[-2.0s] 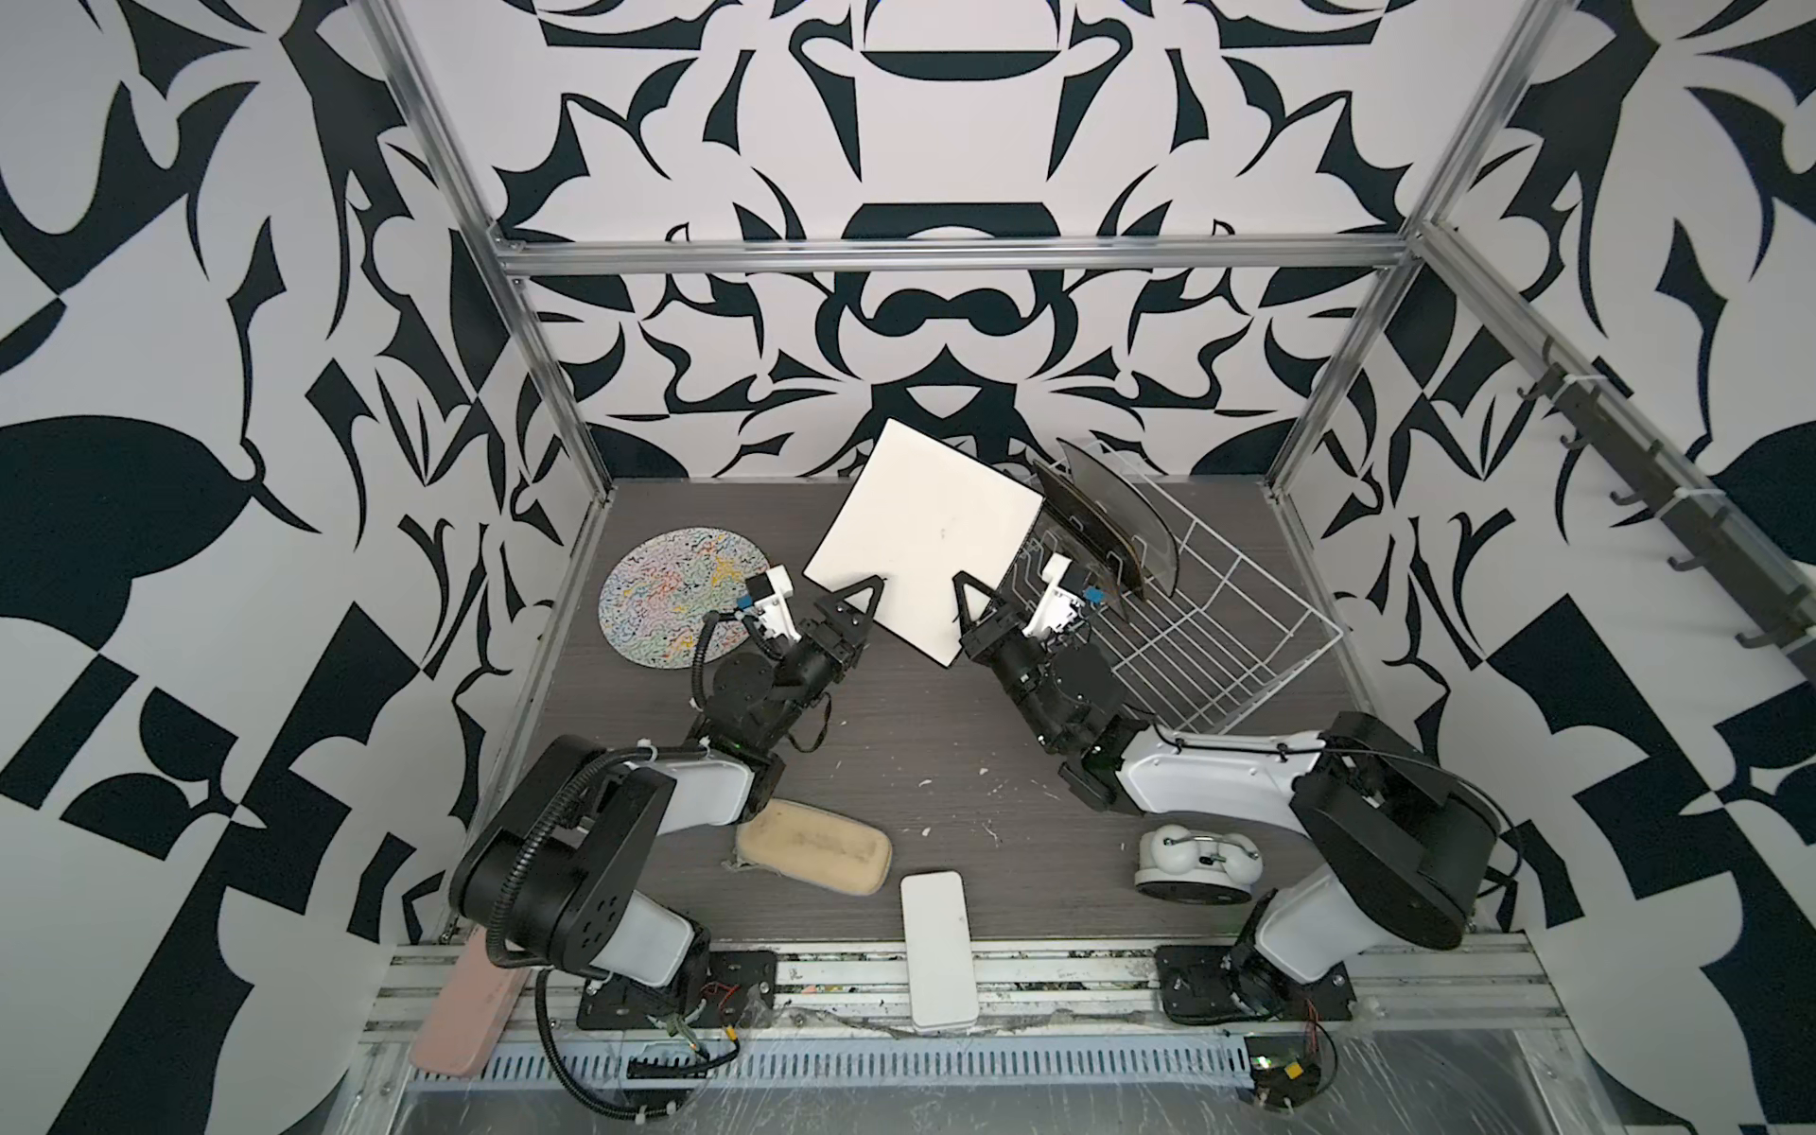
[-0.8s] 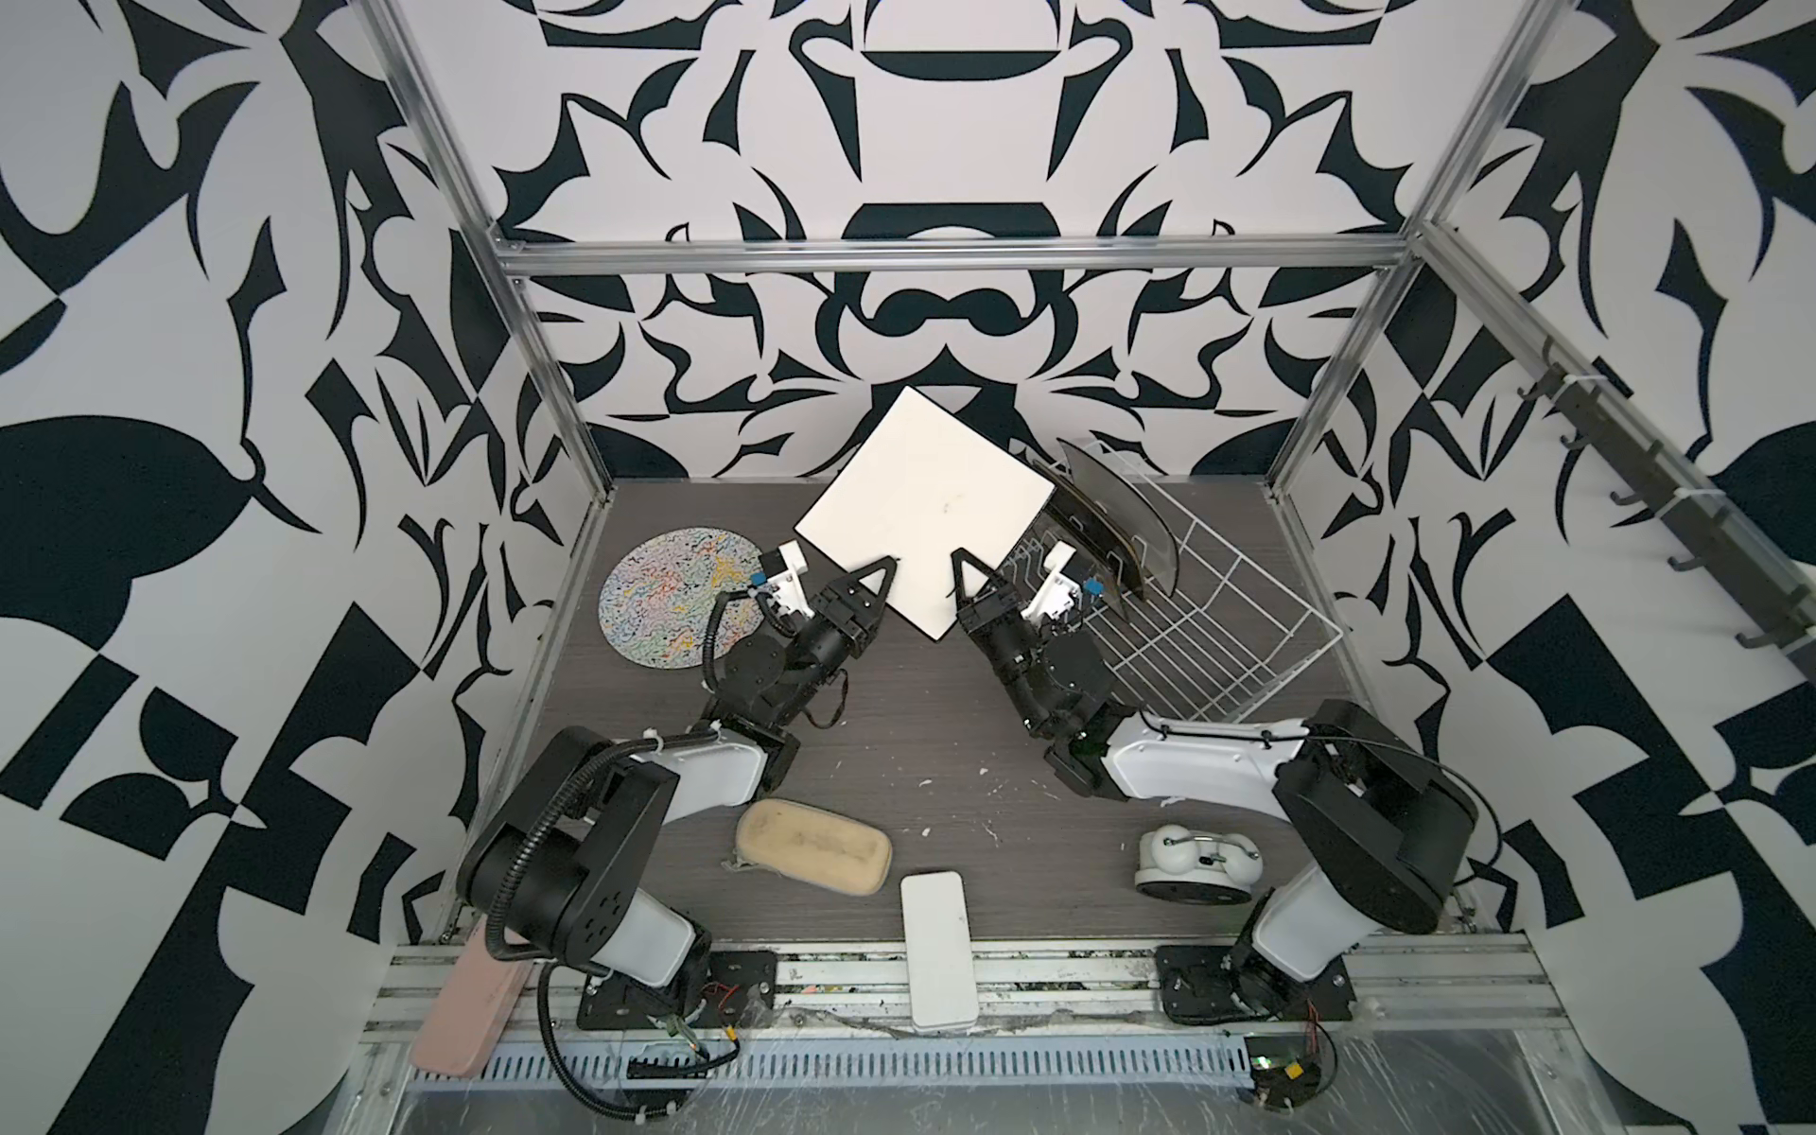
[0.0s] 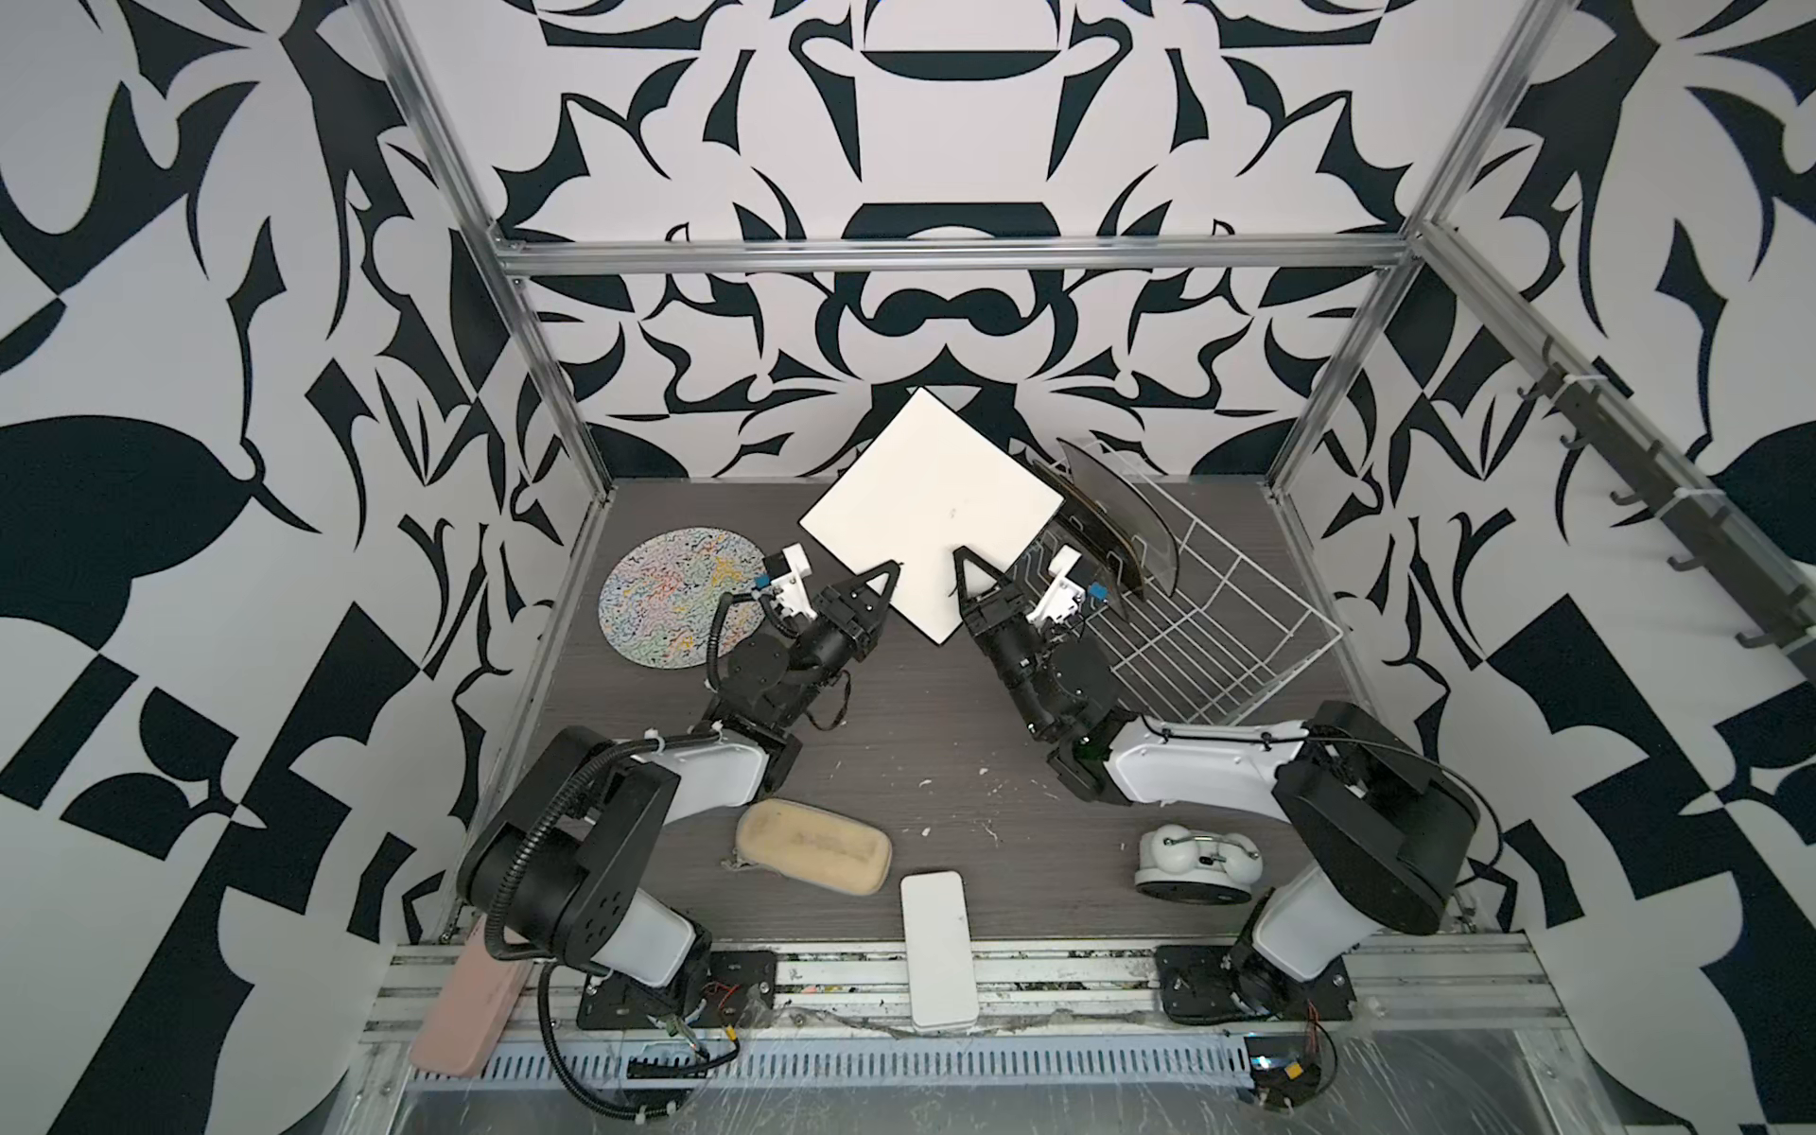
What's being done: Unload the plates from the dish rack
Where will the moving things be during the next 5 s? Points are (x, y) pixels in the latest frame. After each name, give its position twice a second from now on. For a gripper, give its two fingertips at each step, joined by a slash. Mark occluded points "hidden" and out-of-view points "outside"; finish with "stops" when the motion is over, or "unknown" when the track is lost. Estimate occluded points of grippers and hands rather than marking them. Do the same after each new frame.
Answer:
white square plate with black rim: (931, 516) (931, 528) (906, 534) (876, 538) (846, 542) (829, 568) (828, 573) (835, 578) (844, 588) stops
robot's left gripper: (897, 569)/(897, 565) (895, 579)/(895, 575) (878, 586)/(878, 582) (850, 585)/(850, 581) (823, 601)/(825, 597) (815, 620)/(817, 615) (823, 624)/(823, 618) (834, 627)/(834, 620) (845, 636)/(844, 630) stops
robot's right gripper: (958, 550)/(964, 560) (962, 552)/(970, 573) (972, 549)/(976, 571) (994, 551)/(996, 574) (1006, 548)/(1011, 572) (1016, 551)/(1026, 575) (1034, 554)/(1045, 579) (1031, 560)/(1046, 585) (1028, 566)/(1047, 592) stops

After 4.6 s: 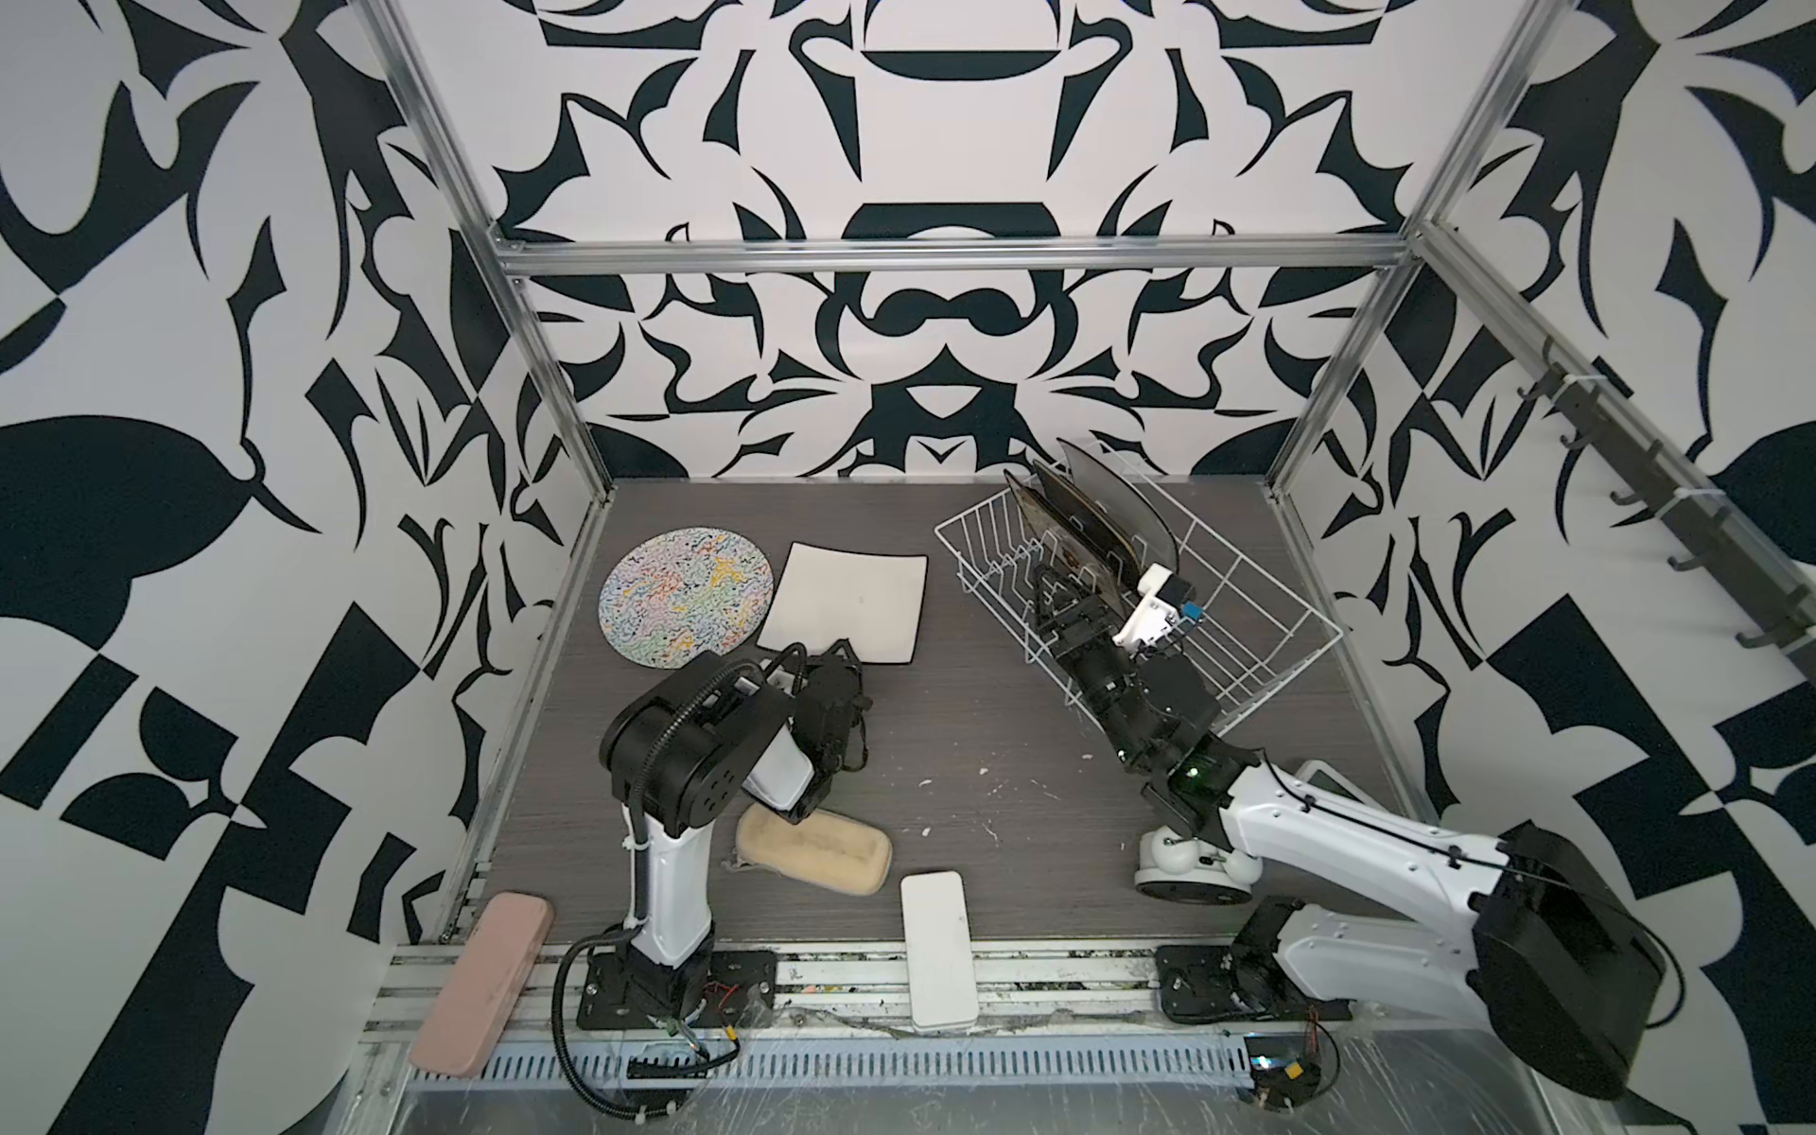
robot's left gripper: (846, 648)/(845, 641) (847, 648)/(846, 641) (846, 651)/(846, 645) (850, 647)/(846, 626) (854, 653)/(845, 618) (857, 663)/(848, 619) (862, 667)/(851, 619) (861, 678)/(850, 626) (858, 689)/(849, 634) (858, 695)/(850, 637) (854, 712)/(854, 645)
robot's right gripper: (1038, 566)/(1058, 592) (1039, 568)/(1061, 596) (1040, 571)/(1062, 599) (1042, 574)/(1066, 602) (1045, 574)/(1068, 602) (1047, 575)/(1071, 604) (1056, 572)/(1079, 601) (1061, 572)/(1083, 601) (1072, 571)/(1093, 600) (1089, 572)/(1108, 602) (1099, 574)/(1118, 605)

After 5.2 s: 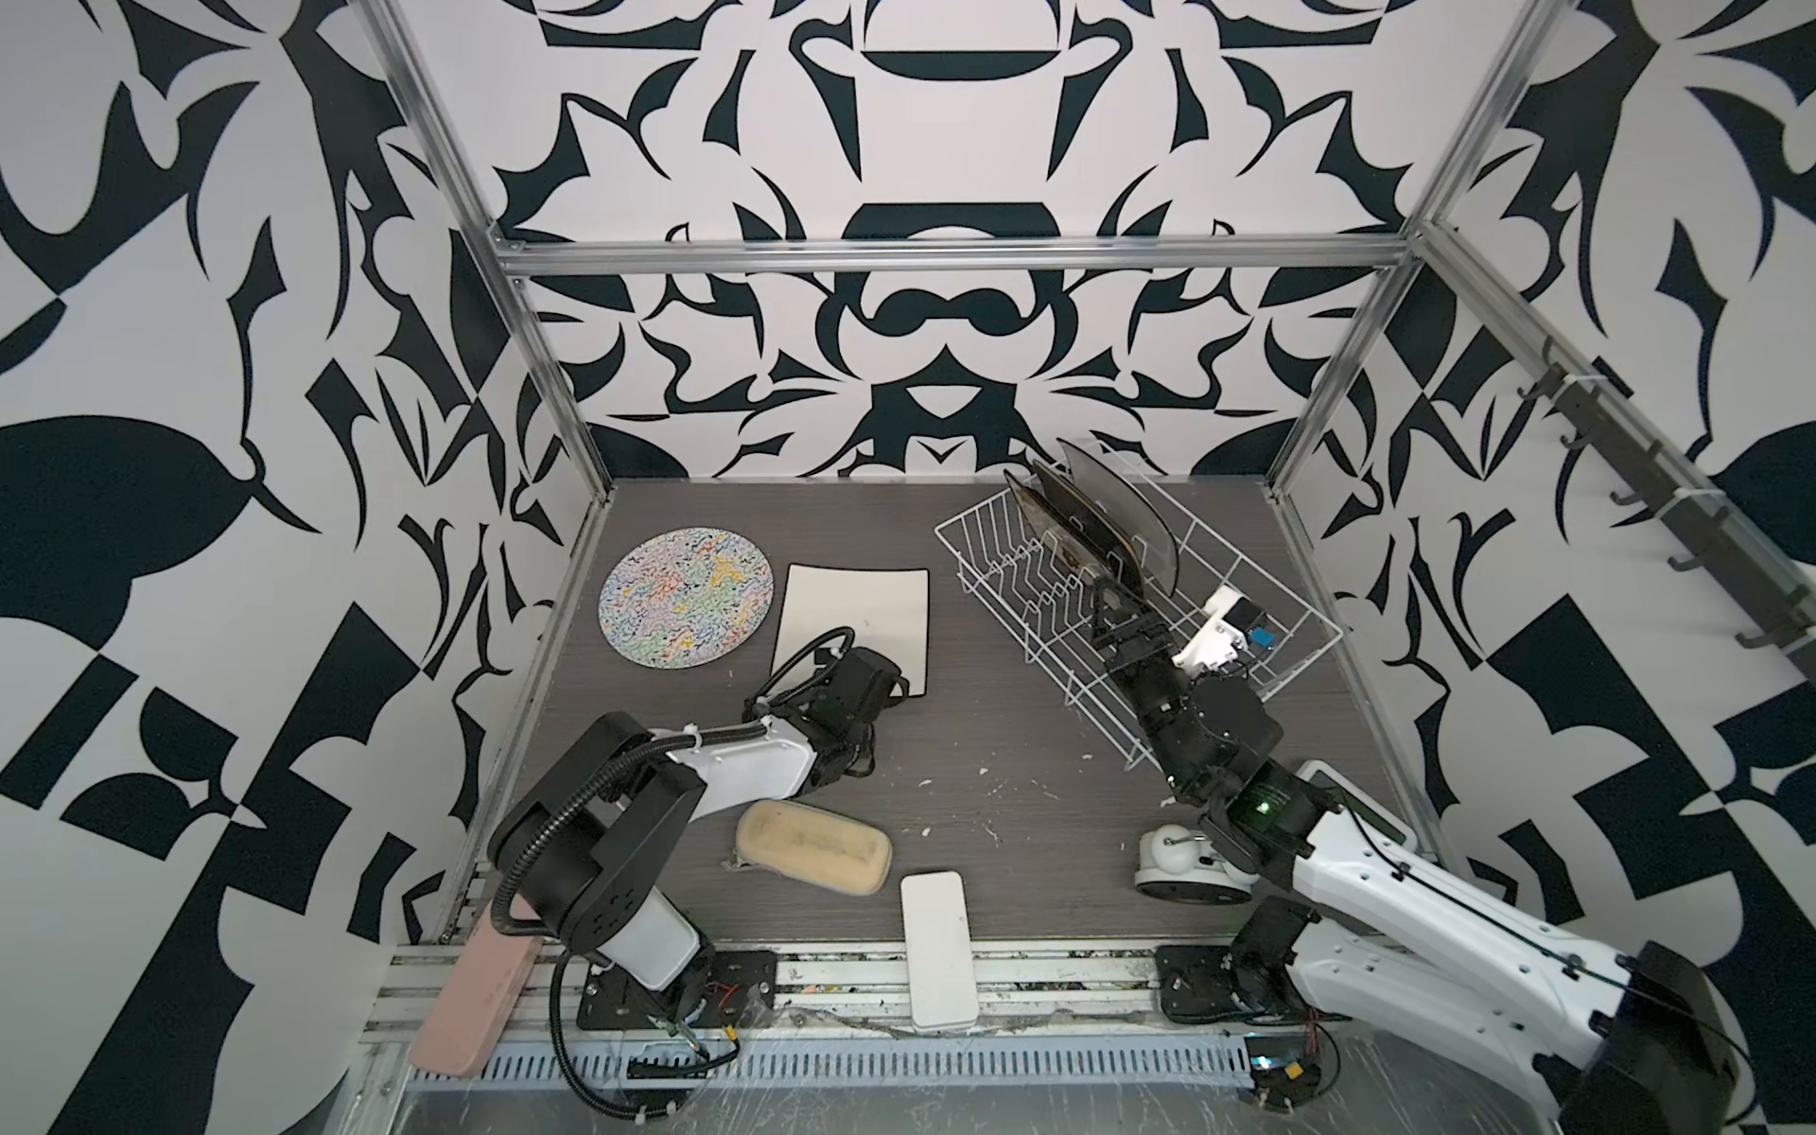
robot's left gripper: (849, 722)/(849, 654) (830, 727)/(848, 658) (831, 667)/(881, 618) (873, 634)/(934, 604) (885, 622)/(938, 591) (894, 619)/(939, 584) stops
robot's right gripper: (1100, 578)/(1119, 609) (1090, 575)/(1131, 600) (1095, 557)/(1169, 547) (1149, 521)/(1219, 494) (1134, 500)/(1191, 473) (1110, 510)/(1160, 478) (1129, 518)/(1168, 488) (1140, 518)/(1160, 501) stops

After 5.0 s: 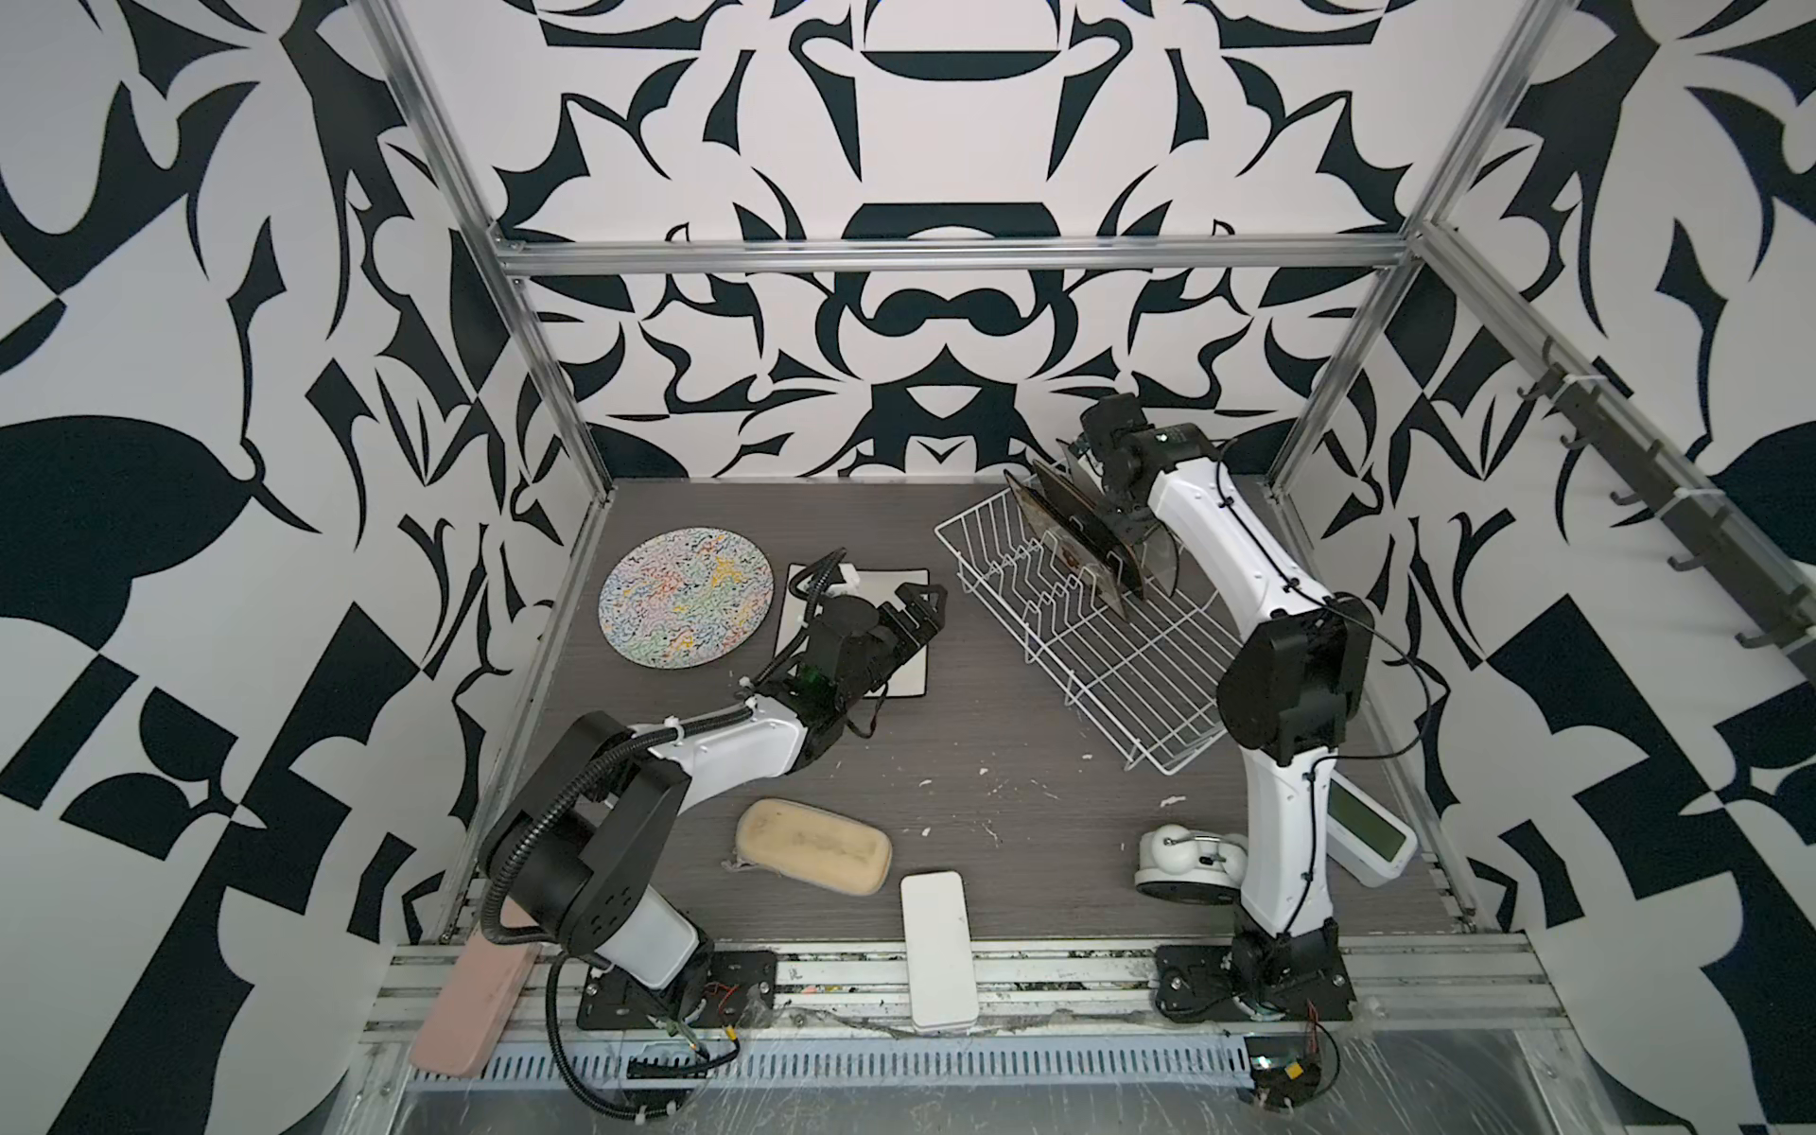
white square plate with black rim: (1121, 519) (1121, 519) (1121, 519) (1124, 517) (1133, 511) (1139, 506) (1141, 503) (1144, 490) (1119, 462) (1073, 427) (1015, 421)
robot's right gripper: (1145, 515)/(1152, 509) (1145, 515)/(1150, 510) (1141, 513)/(1147, 507) (1142, 509)/(1146, 504) (1150, 506)/(1154, 502) (1153, 501)/(1157, 497) (1156, 496)/(1160, 492) (1170, 492)/(1174, 488) (1154, 468)/(1159, 463) (1117, 437)/(1121, 432) (1064, 451)/(1069, 446)

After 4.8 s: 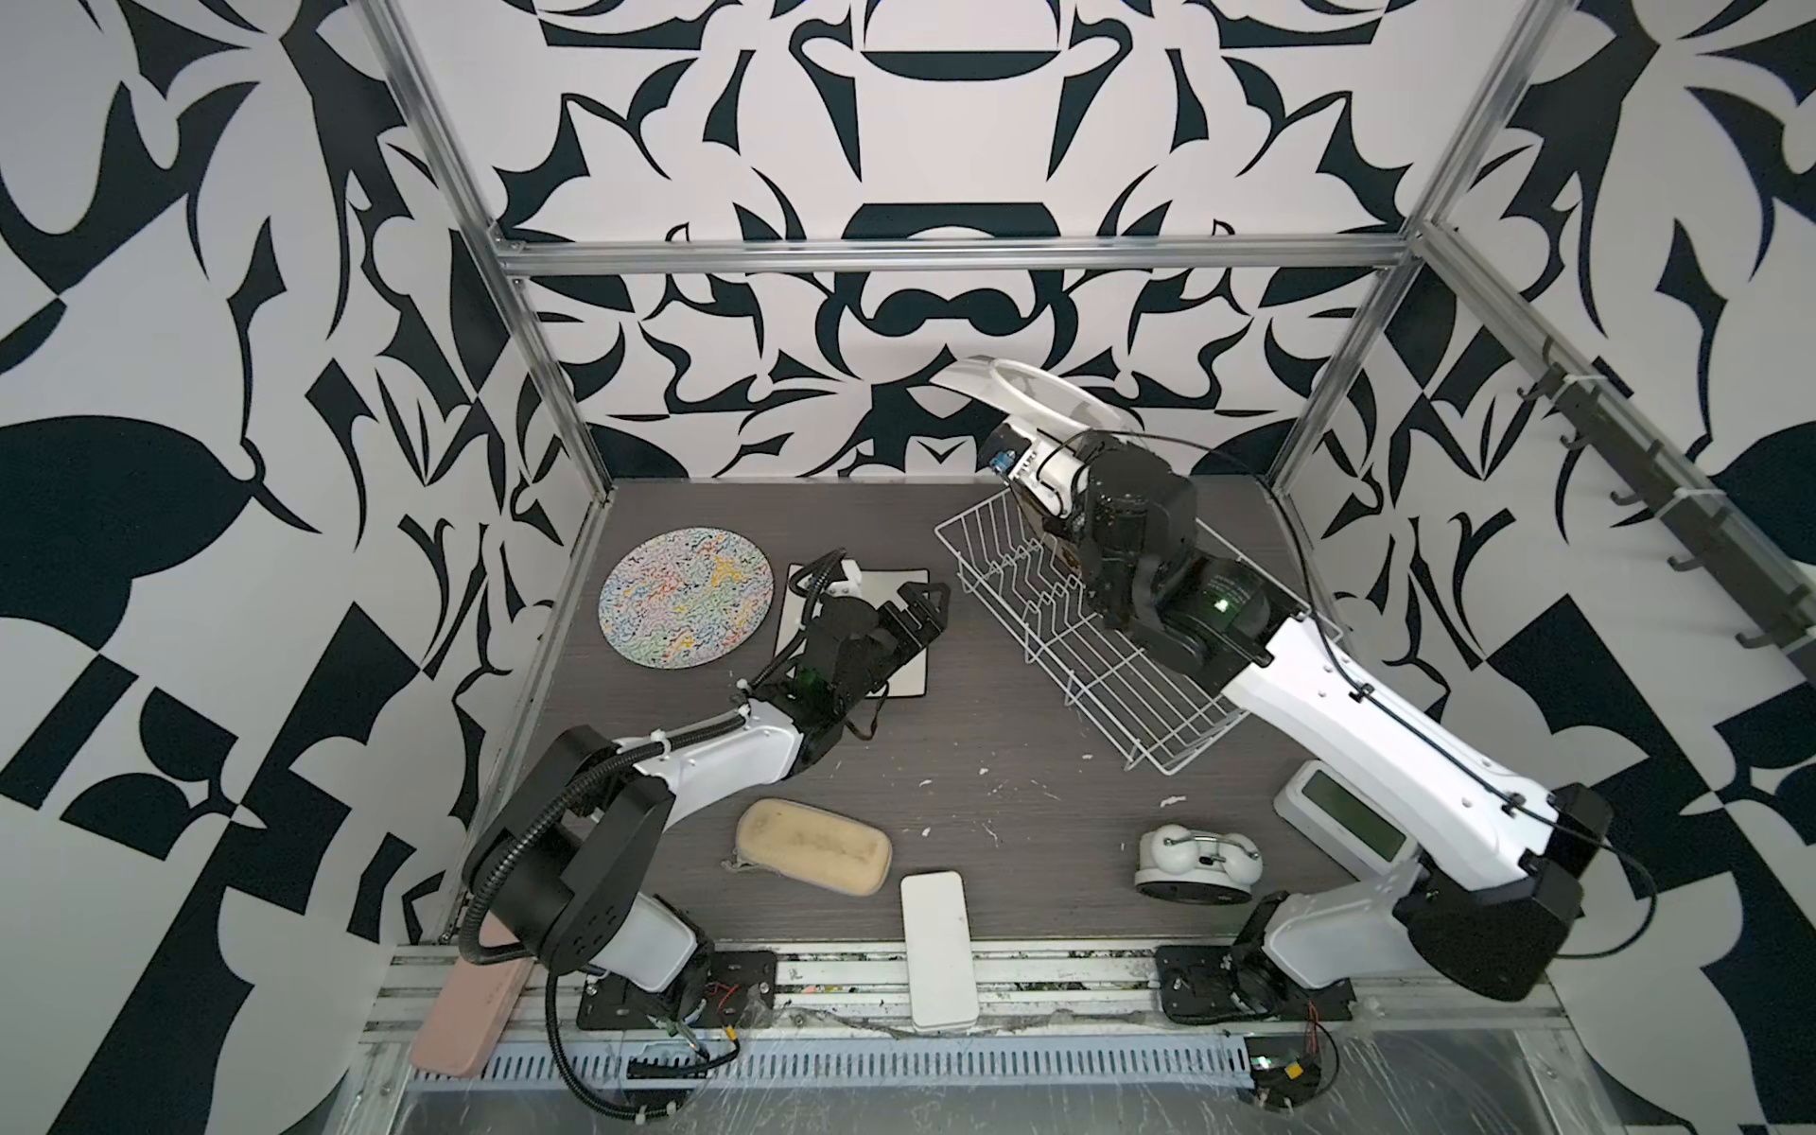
white square plate with black rim: (1039, 414) (979, 431) (950, 502) (951, 547) (966, 545) (949, 528) (944, 532) (939, 535) stops
robot's left gripper: (907, 626)/(948, 589) (899, 615)/(941, 580) (865, 620)/(909, 586) (845, 617)/(888, 583) (832, 617)/(869, 579) (853, 620)/(881, 580) (868, 606)/(890, 569) (880, 592)/(894, 565) (888, 585)/(896, 567) stops
robot's right gripper: (1086, 438)/(1091, 432) (1039, 469)/(1044, 463) (1007, 525)/(1013, 521) (1003, 533)/(1009, 531) (1035, 525)/(1039, 526) (1030, 508)/(1032, 510) (1022, 516)/(1023, 518) (1017, 519)/(1018, 522) (1020, 530)/(1021, 532) stops

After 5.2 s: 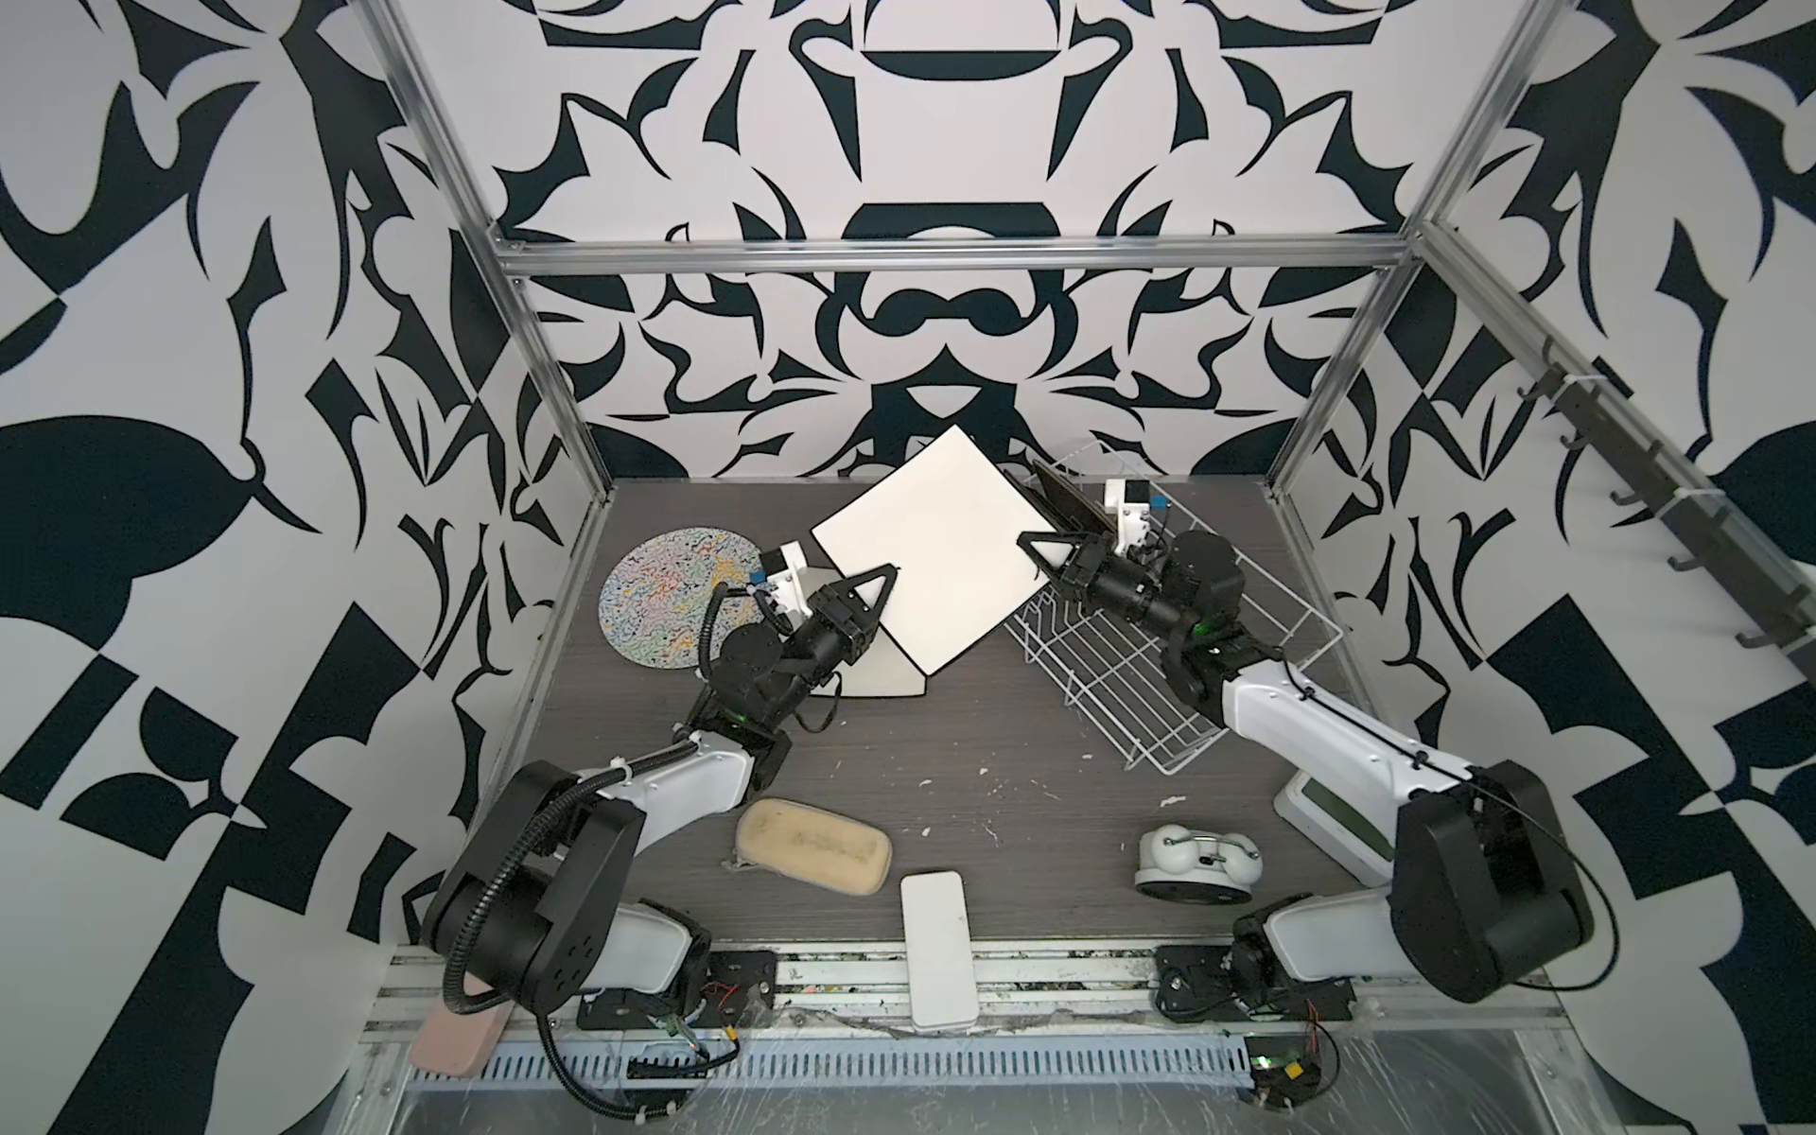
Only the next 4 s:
white square plate with black rim: (936, 548) (934, 557) (932, 567) (923, 575) (900, 579) (864, 583) (857, 588) (849, 587) (840, 586)
robot's left gripper: (891, 574)/(892, 569) (892, 578)/(892, 574) (891, 590)/(891, 586) (878, 605)/(878, 600) (855, 605)/(855, 600) (822, 612)/(823, 605) stops
robot's right gripper: (1020, 537)/(1020, 539) (1019, 541)/(1020, 543) (1012, 530)/(1018, 556) (1010, 534)/(1019, 565) (1028, 518)/(1036, 552) (1040, 504)/(1046, 535) (1036, 518)/(1058, 546) (1030, 531)/(1056, 560) (1016, 539)/(1044, 567)

